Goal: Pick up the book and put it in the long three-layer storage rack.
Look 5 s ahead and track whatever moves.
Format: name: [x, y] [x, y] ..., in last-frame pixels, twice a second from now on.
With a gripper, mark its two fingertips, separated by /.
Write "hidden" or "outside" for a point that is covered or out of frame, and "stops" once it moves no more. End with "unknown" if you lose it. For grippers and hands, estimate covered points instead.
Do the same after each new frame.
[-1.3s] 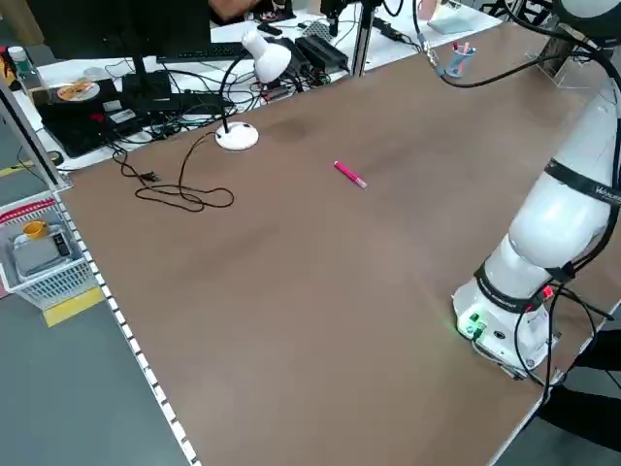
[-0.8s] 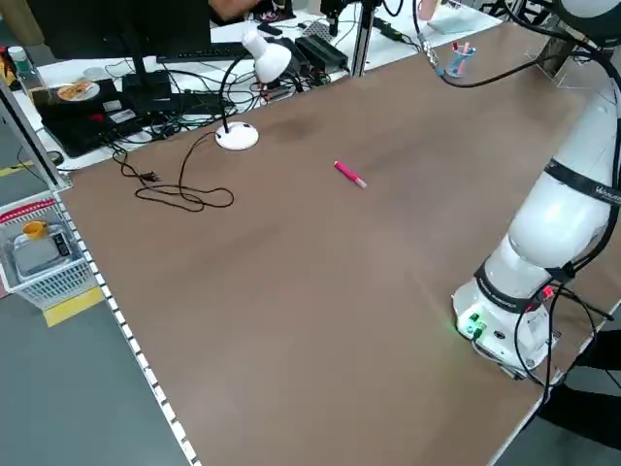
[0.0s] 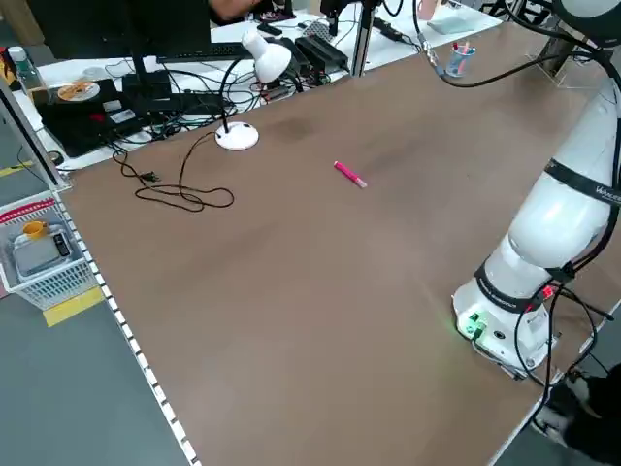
black two-finger gripper: [335, 37]/[368, 30] [335, 37]/[368, 30] [335, 36]/[368, 29] [335, 35]/[368, 28] [336, 31]/[369, 23] [337, 26]/[369, 18] [337, 22]/[369, 15] [334, 20]/[366, 13] [333, 18]/[365, 10] stops

